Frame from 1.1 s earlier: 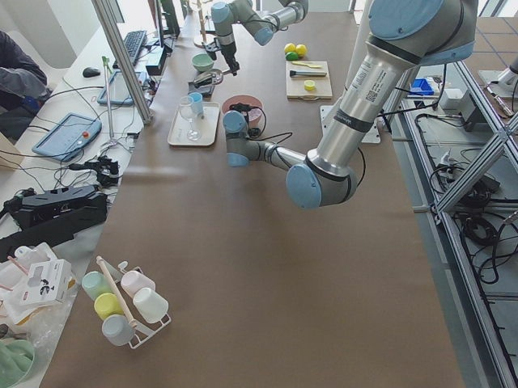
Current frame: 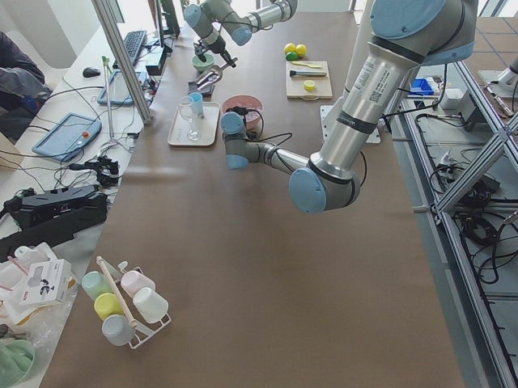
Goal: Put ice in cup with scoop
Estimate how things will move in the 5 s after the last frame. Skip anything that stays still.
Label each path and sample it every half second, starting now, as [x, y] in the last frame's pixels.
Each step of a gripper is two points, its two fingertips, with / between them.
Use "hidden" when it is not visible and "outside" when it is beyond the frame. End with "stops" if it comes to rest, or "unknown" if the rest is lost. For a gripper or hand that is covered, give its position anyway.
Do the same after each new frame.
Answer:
metal scoop: [211, 77] [214, 74] [216, 71] [217, 69] [216, 65] [225, 52] [234, 39] [240, 32] [243, 37] [245, 41] [248, 46]
robot's left gripper: [233, 140]/[251, 140] [220, 143]/[239, 141] [211, 156]/[230, 150] [193, 165]/[213, 161] [187, 176]/[207, 170] [185, 193]/[205, 183] [187, 210]/[206, 196] [213, 240]/[223, 218] [244, 282]/[245, 254] [254, 297]/[251, 267] [252, 299]/[250, 269]
robot's right gripper: [237, 68]/[236, 66] [243, 60]/[241, 58] [243, 57]/[241, 55] [242, 57]/[240, 55] [241, 53]/[239, 51] [247, 37]/[246, 34] [257, 29]/[257, 27] [266, 36]/[266, 34] [268, 42]/[268, 40] [268, 47]/[268, 46] [268, 50]/[268, 48]

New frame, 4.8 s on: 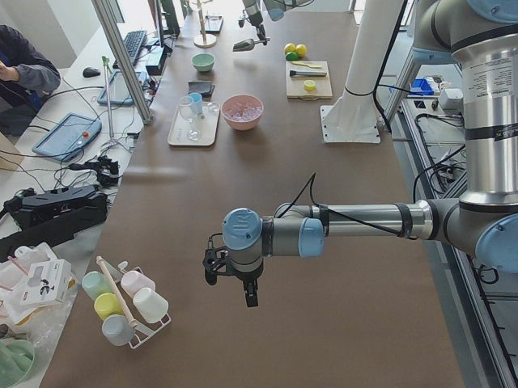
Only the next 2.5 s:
robot's right gripper: [268, 48]/[268, 47] [269, 53]/[270, 51] [270, 55]/[270, 51] [262, 50]/[262, 43] [249, 22]/[249, 15] [258, 3]/outside

